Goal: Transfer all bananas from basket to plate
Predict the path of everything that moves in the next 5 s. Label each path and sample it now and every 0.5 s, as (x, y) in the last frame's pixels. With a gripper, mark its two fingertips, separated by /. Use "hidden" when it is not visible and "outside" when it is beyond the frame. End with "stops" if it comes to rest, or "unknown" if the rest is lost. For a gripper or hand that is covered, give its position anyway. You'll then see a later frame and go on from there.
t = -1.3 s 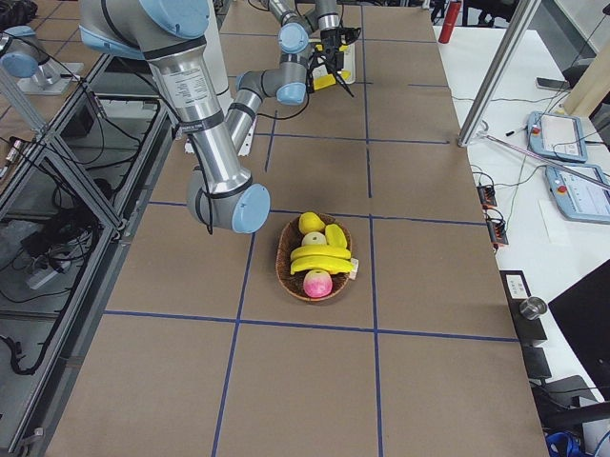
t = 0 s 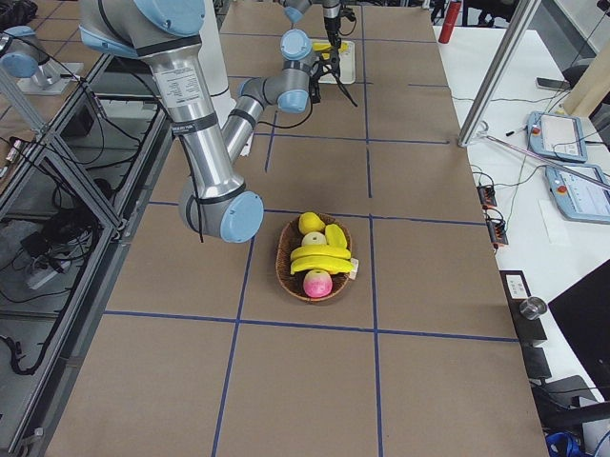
robot's left gripper: (334, 53)/(336, 56) (334, 50)/(336, 55) (335, 42)/(340, 50) (339, 39)/(344, 45) stops
robot's right gripper: (316, 73)/(319, 98) (316, 73)/(319, 98) (319, 76)/(321, 100) (328, 104)/(328, 130) (324, 157)/(324, 182) (319, 204)/(319, 229) (318, 225)/(316, 248) (312, 233)/(310, 253) (310, 237)/(309, 252) stops

